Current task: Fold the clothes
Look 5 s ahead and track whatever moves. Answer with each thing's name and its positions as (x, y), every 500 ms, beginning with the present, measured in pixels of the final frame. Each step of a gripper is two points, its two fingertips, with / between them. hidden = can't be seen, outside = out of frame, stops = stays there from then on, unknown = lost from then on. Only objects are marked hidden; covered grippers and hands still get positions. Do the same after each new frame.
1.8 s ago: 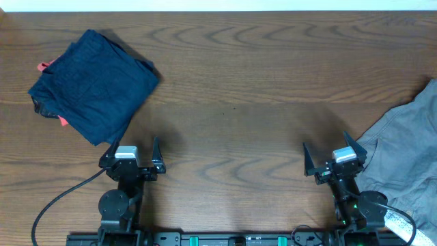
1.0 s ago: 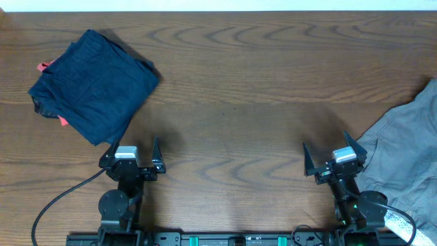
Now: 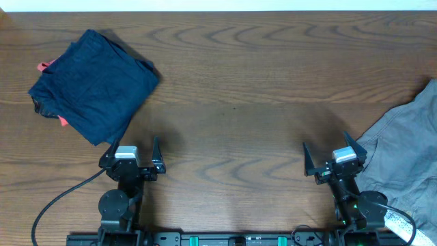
grey shorts: (407, 163) (407, 163) (407, 163) (407, 163) (407, 163) (406, 162) (404, 161) (395, 152) (386, 142) (330, 127) (318, 124)
robot's left gripper: (119, 139)/(156, 139) (119, 139)/(156, 139) (119, 139)/(156, 139) (119, 139)/(156, 139) (119, 138)/(156, 139) (124, 151)/(159, 148) (137, 151)/(170, 148) (143, 153)/(175, 150) (142, 139)/(175, 138) (143, 129)/(175, 127) (163, 134)/(189, 124)
robot's right gripper: (304, 143)/(341, 133) (304, 143)/(341, 133) (304, 143)/(341, 133) (304, 143)/(341, 133) (305, 143)/(342, 133) (325, 140)/(365, 140) (325, 149)/(357, 152) (339, 168)/(361, 174) (307, 128)/(307, 128) (244, 120)/(266, 109) (307, 124)/(337, 129)

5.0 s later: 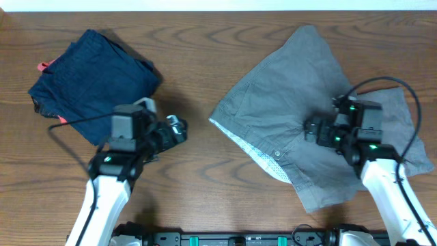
grey shorts: (318, 124) (318, 124) (319, 123) (292, 113) (285, 111) (285, 111) (284, 111) (287, 112) (293, 112) (305, 113) (305, 113)
robot's left gripper: (163, 134)/(189, 124) (201, 126)/(226, 121) (226, 105)/(226, 105) (181, 72)/(202, 61) (214, 127)/(241, 123) (223, 115)/(251, 117) (220, 119)/(248, 120) (220, 120)/(248, 121) (220, 120)/(248, 121) (219, 122)/(247, 123) (211, 118)/(238, 118)
robot's right gripper: (307, 124)/(337, 129) (319, 130)/(351, 138) (321, 131)/(352, 139) (324, 124)/(357, 132) (325, 91)/(357, 98) (326, 67)/(353, 76) (298, 68)/(317, 71) (299, 75)/(299, 75) (357, 53)/(360, 54) (352, 89)/(376, 93) (359, 113)/(382, 122)

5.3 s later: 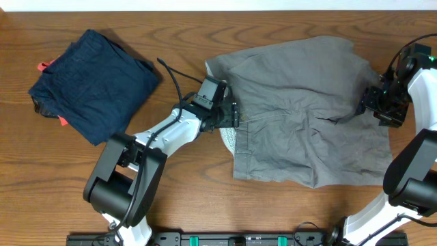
grey shorts: (305, 113) (305, 113) (305, 113) (305, 112) (303, 112) (292, 113) (279, 113) (276, 113) stops
robot's left gripper: (218, 115)/(240, 115) (231, 111)/(251, 112) (237, 117)/(254, 116) (254, 109)/(255, 109) (252, 113)/(253, 113) (225, 107)/(226, 107) (209, 108)/(209, 108) stops
robot's right gripper: (356, 113)/(379, 123) (356, 118)/(379, 127) (357, 118)/(380, 127) (357, 117)/(380, 127) (357, 117)/(380, 127) (358, 119)/(382, 128) (371, 115)/(387, 123) (364, 126)/(378, 133) (349, 123)/(364, 131) (350, 119)/(365, 127) (348, 122)/(363, 129)

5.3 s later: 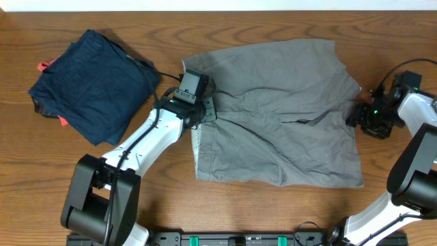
grey shorts: (274, 113) (266, 113) (261, 114) (260, 114) (260, 114) (260, 114) (260, 115) (261, 112) (264, 110) (266, 101) (256, 99)
robot's left gripper: (206, 110)/(207, 110) (198, 111)/(198, 110) (169, 122)/(186, 119) (152, 134)/(178, 122) (178, 176)/(196, 160) (186, 186)/(201, 170) (192, 183)/(195, 179) (189, 176)/(189, 176) (181, 160)/(182, 159) (174, 114)/(175, 114) (161, 89)/(162, 89)
robot's right gripper: (348, 122)/(364, 130) (352, 118)/(358, 121) (343, 125)/(358, 133) (347, 127)/(367, 140) (325, 171)/(338, 189) (324, 175)/(331, 188) (328, 181)/(328, 181) (338, 171)/(338, 171) (368, 142)/(368, 142) (361, 75)/(361, 75) (322, 51)/(323, 51)

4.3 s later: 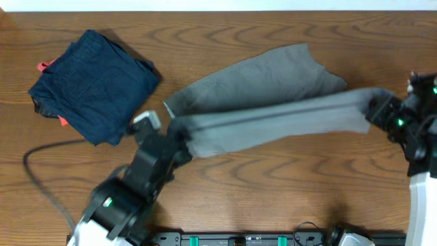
grey shorts: (270, 101) (260, 100) (251, 98) (249, 98) (256, 106) (266, 118) (266, 118) (267, 118) (267, 118) (267, 118) (271, 118)
robot's left gripper: (180, 134)/(180, 134) (162, 95)/(162, 95) (156, 87)/(166, 76) (165, 110)/(181, 97) (176, 135)/(195, 124) (176, 122)/(196, 114) (192, 131)/(212, 125) (198, 137)/(218, 132) (184, 126)/(212, 120) (168, 116)/(194, 111) (197, 121)/(198, 120)
robot's right gripper: (374, 100)/(374, 100) (333, 55)/(333, 55) (306, 45)/(326, 49) (303, 80)/(319, 81) (317, 129)/(322, 130) (328, 115)/(343, 119) (321, 118)/(336, 121) (324, 79)/(336, 81) (329, 101)/(348, 105) (324, 113)/(344, 119) (300, 120)/(320, 123)

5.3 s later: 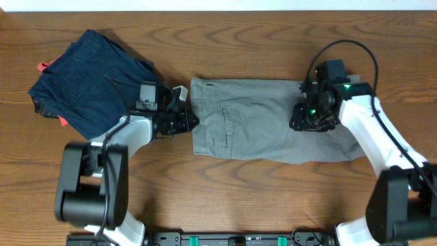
grey shorts: (276, 120) (262, 116) (239, 114) (223, 116) (235, 116) (239, 114) (237, 115) (237, 115) (238, 115) (249, 115) (251, 115)
robot's left gripper: (197, 120)/(198, 120) (194, 109)/(195, 109) (198, 99)/(198, 99) (205, 92)/(206, 92) (229, 85)/(230, 85) (254, 83)/(255, 83) (247, 73)/(265, 73) (194, 72)/(215, 68) (183, 100)/(204, 94) (200, 146)/(216, 141) (190, 97)/(217, 93)
robot's right gripper: (290, 126)/(302, 126) (269, 132)/(279, 132) (219, 130)/(228, 128) (204, 140)/(216, 136) (280, 111)/(297, 112) (278, 130)/(290, 129) (275, 140)/(289, 139) (271, 104)/(284, 102) (259, 132)/(269, 130) (285, 103)/(301, 102) (284, 106)/(302, 104)

